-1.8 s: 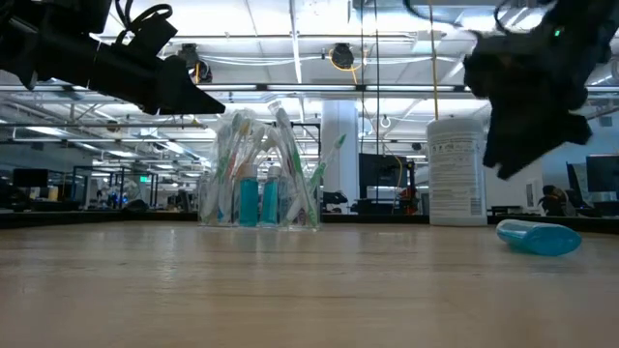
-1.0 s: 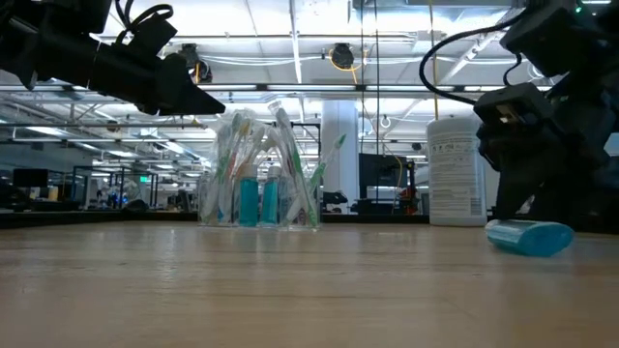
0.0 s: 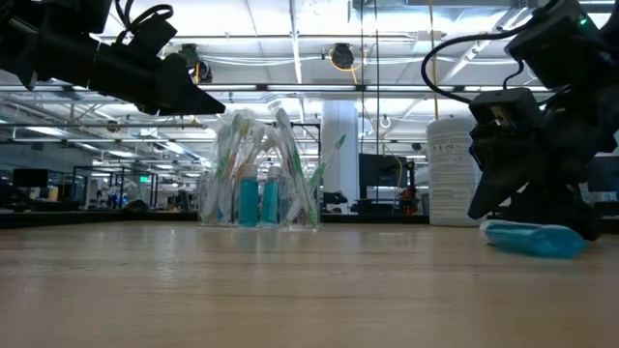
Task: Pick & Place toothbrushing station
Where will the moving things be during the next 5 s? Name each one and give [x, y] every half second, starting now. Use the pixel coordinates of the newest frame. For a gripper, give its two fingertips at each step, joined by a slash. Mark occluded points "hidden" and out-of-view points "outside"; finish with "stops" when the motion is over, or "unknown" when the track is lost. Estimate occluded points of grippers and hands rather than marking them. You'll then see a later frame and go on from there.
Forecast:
blue mouthwash bottle: [533, 238] [518, 237] [504, 237] [505, 237] [517, 237] [541, 239] [565, 241] [564, 241] [565, 242] [433, 116] [368, 74]
robot's right gripper: [484, 233]/[501, 252] [489, 237]/[495, 246] [446, 168]/[444, 173] [517, 217]/[500, 222] [533, 217]/[503, 225] [561, 202]/[523, 210] [600, 181]/[551, 184] outside/[570, 225] [614, 262]/[573, 253] [445, 122]/[438, 119] [387, 93]/[390, 97]

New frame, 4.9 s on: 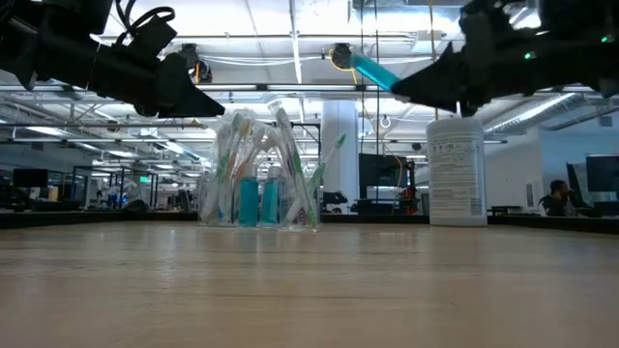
blue mouthwash bottle: [379, 76] [322, 63] [281, 93] [277, 145] [280, 157] [272, 176] [268, 190] [267, 195] stops
robot's right gripper: [393, 89]/[395, 93] [343, 37]/[342, 43] [289, 108]/[284, 98] [299, 130]/[291, 121] [302, 141]/[293, 133] [298, 149]/[285, 139] [293, 153]/[278, 139] [320, 111]/[312, 93] [332, 107]/[326, 88] [504, 138]/[499, 146] outside

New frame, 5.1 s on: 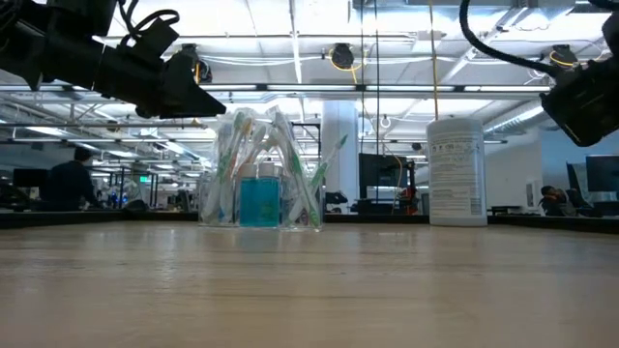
wrapped orange toothbrush: hidden hidden hidden [616, 251] [590, 248] [573, 246] [555, 246] [505, 230] [504, 245] [473, 234] [397, 178]
robot's left gripper: [218, 110]/[226, 108] [220, 110]/[227, 108] [220, 110]/[227, 107] [220, 110]/[227, 107] [220, 110]/[227, 107] [220, 110]/[227, 107] [220, 110]/[227, 107] [220, 110]/[228, 106] [220, 110]/[228, 106] [220, 110]/[228, 105] [240, 52]/[236, 33]
robot's right gripper: outside outside outside outside [560, 215]/[547, 224] [599, 229]/[573, 234] [554, 254]/[531, 249] [474, 175]/[455, 173] [469, 185]/[451, 190] [485, 271]/[467, 267] [380, 175]/[376, 174]

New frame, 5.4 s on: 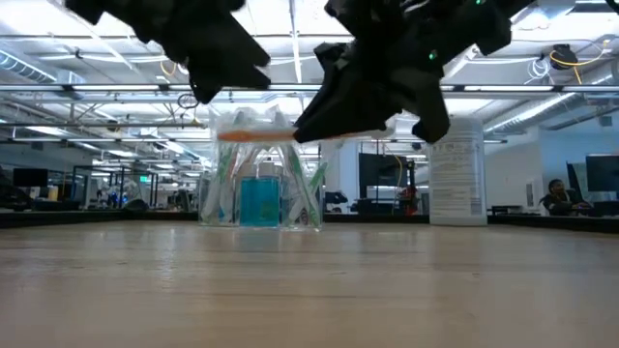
wrapped orange toothbrush: [304, 132] [308, 142] [311, 148] [314, 151] [309, 140] [309, 131] [307, 54] [306, 18] [306, 20] [308, 25] [312, 31]
robot's left gripper: [268, 81]/[266, 60] [283, 160]/[287, 148] [289, 157]/[293, 149] [299, 144]/[303, 124] [293, 171]/[295, 165] [294, 169]/[294, 168] [307, 71]/[307, 69] [314, 42]/[315, 41] [312, 48]/[313, 47] [312, 50]/[313, 47] [309, 55]/[309, 54]
robot's right gripper: [299, 140]/[298, 138] [300, 146]/[299, 144] [316, 162]/[314, 161] [307, 153]/[306, 151] [303, 149]/[301, 146] [314, 107]/[311, 98] [359, 22]/[360, 23] outside/[359, 2] outside outside [317, 2]/[317, 3]

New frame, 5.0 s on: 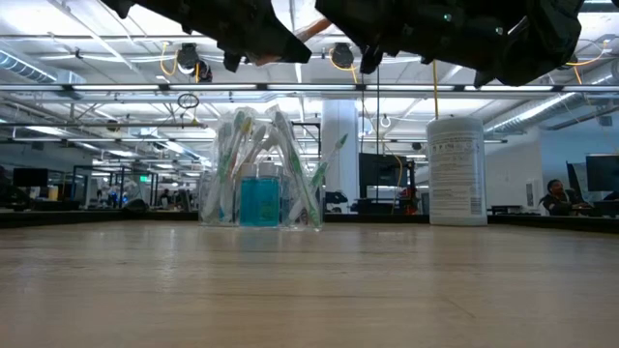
wrapped orange toothbrush: [312, 31] [309, 18] [309, 13] [309, 15] [309, 24] [315, 54] [321, 97] [321, 145] [318, 166] [318, 161] [319, 160]
robot's left gripper: [309, 55]/[309, 54] [311, 36]/[311, 36] [311, 35]/[311, 34] [311, 42]/[311, 41] [309, 45]/[311, 42] [300, 62]/[308, 53] [299, 69]/[307, 59] [300, 69]/[307, 60] [300, 69]/[307, 60] [300, 68]/[306, 60] [283, 49]/[288, 40]
robot's right gripper: [317, 2]/[317, 3] [315, 9]/[314, 21] outside/[317, 7] outside outside/[319, 1] [314, 56]/[314, 56] [314, 90]/[315, 90] [315, 131]/[316, 132] [314, 158]/[315, 159] [311, 152]/[314, 153] [353, 115]/[356, 119]

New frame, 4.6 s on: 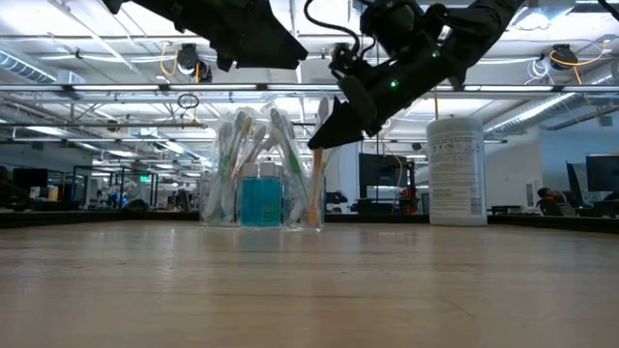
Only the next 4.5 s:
robot's left gripper: [299, 65]/[306, 56] [273, 41]/[278, 32] outside [168, 36]/[161, 25] [158, 50]/[148, 39] [158, 67]/[149, 56] stops
robot's right gripper: [312, 147]/[315, 149] [363, 103]/[366, 108] [432, 69]/[427, 77] [475, 53]/[466, 61] [498, 67]/[488, 73] [492, 80]/[482, 85] stops

